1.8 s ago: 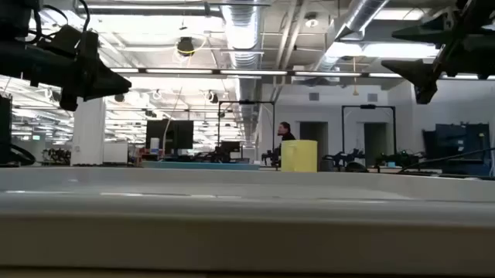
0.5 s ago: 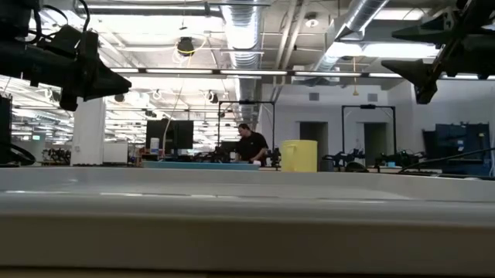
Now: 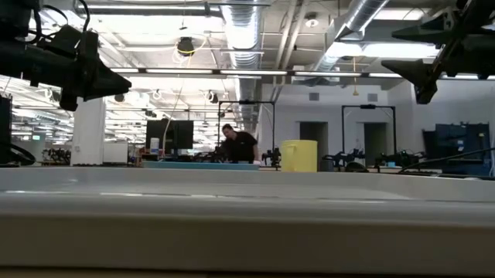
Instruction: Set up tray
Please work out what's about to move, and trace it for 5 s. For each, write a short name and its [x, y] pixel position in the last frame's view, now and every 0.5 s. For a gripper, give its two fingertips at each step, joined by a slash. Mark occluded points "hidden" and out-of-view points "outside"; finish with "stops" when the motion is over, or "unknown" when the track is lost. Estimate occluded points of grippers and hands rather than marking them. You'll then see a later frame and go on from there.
robot's left gripper: [128, 90]/[130, 86] [128, 90]/[130, 86] [128, 89]/[131, 86] [129, 89]/[131, 85] [133, 84]/[134, 79] [134, 78]/[133, 72] [136, 87]/[136, 76] [137, 82]/[136, 69] stops
robot's right gripper: [391, 38]/[382, 63] [391, 38]/[382, 63] [391, 38]/[382, 63] [391, 38]/[382, 63] [391, 38]/[382, 63] [389, 34]/[381, 59] [383, 48]/[381, 71] [380, 66]/[383, 87] [381, 65]/[383, 86] [384, 50]/[384, 74] [379, 30]/[378, 49]

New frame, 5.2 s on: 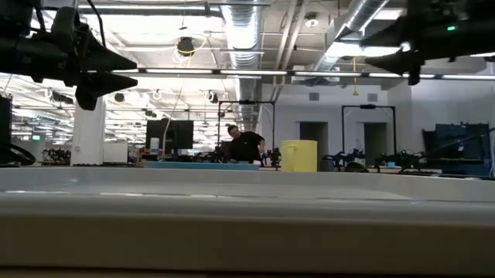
yellow mug: [299, 158] [299, 158] [299, 158] [299, 158] [306, 156] [315, 140] [328, 112] [330, 146] [332, 153] [336, 154] [336, 154]
robot's left gripper: [137, 81]/[136, 66] [140, 24]/[140, 12] [148, 41]/[153, 37] [150, 44]/[155, 39] stops
robot's right gripper: [358, 45]/[362, 60] [317, 72]/[322, 76] [295, 126]/[297, 122] [299, 144]/[299, 139] [306, 152]/[306, 150] [315, 137]/[314, 137] [345, 80]/[344, 80] [326, 136]/[326, 136] [324, 134]/[325, 135] [327, 134]/[329, 138] [329, 123]/[330, 131]

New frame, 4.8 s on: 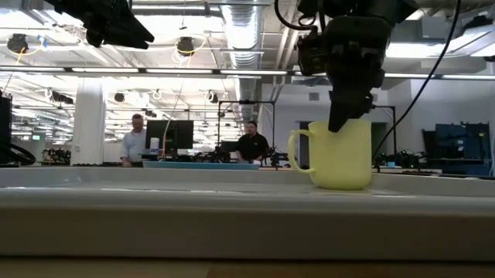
blue plate: [201, 167] [201, 167] [201, 167] [201, 167] [201, 167] [201, 167] [196, 161] [192, 156] [180, 142] [153, 153] [136, 169]
robot's left gripper: [149, 47]/[154, 41] [149, 47]/[154, 40] [150, 50]/[153, 41] [166, 78]/[169, 73] [208, 130]/[215, 129] [234, 162]/[241, 165] [221, 170]/[227, 173] [214, 175]/[214, 175] [211, 123]/[211, 123] [180, 129]/[180, 129] [152, 193]/[151, 194]
robot's right gripper: [332, 131]/[333, 138] [324, 90]/[323, 101] [325, 62]/[320, 68] [309, 45]/[309, 49] [303, 47]/[303, 52] [309, 51]/[309, 55] [316, 59]/[316, 63] [318, 59]/[318, 64] [320, 60]/[320, 64] [319, 57]/[320, 62] [323, 46]/[323, 53]

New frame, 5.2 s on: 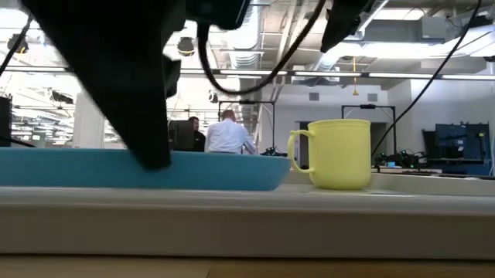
magenta bowl: hidden hidden hidden hidden hidden hidden hidden hidden hidden [96, 78] [156, 96]
robot's left gripper: [165, 166]/[163, 157] [92, 39]/[82, 5] outside outside outside outside outside outside outside [112, 80]/[112, 80] [115, 103]/[115, 103]
robot's right gripper: [325, 44]/[324, 51] [325, 44]/[324, 51] [326, 44]/[324, 51] [326, 44]/[324, 51] [326, 44]/[323, 50] [326, 44]/[323, 50] [326, 44]/[323, 50] [326, 44]/[323, 50] [326, 43]/[323, 50] [336, 47]/[334, 54] [347, 51]/[346, 58]

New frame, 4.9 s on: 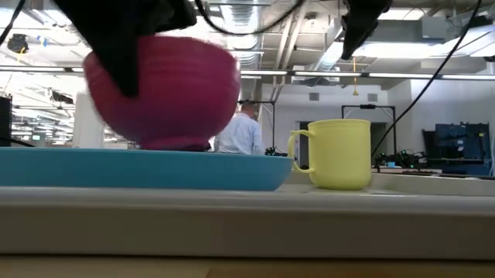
magenta bowl: [162, 93] [130, 110] [128, 115] [126, 120] stops
robot's left gripper: [131, 92]/[131, 92] [76, 116]/[75, 116] [103, 117]/[80, 118] [132, 15]/outside outside outside outside outside stops
robot's right gripper: [347, 51]/[345, 58] [347, 52]/[347, 58] [349, 52]/[350, 59] [368, 58]/[368, 64] [422, 57]/[418, 61] outside outside outside outside stops

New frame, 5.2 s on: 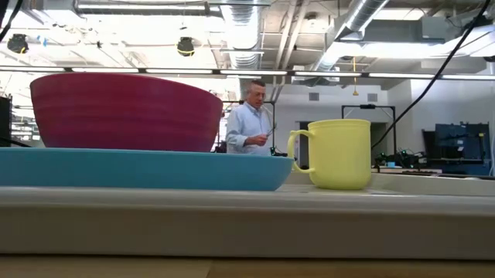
grey cloth napkin with cutlery: hidden hidden hidden hidden hidden hidden [452, 106] [394, 95] [359, 101] [371, 102] [394, 104]
robot's right gripper: outside outside outside outside outside outside [459, 42]/[459, 42] outside [378, 29]/[378, 29] [391, 33]/[391, 33] [402, 15]/[383, 25]

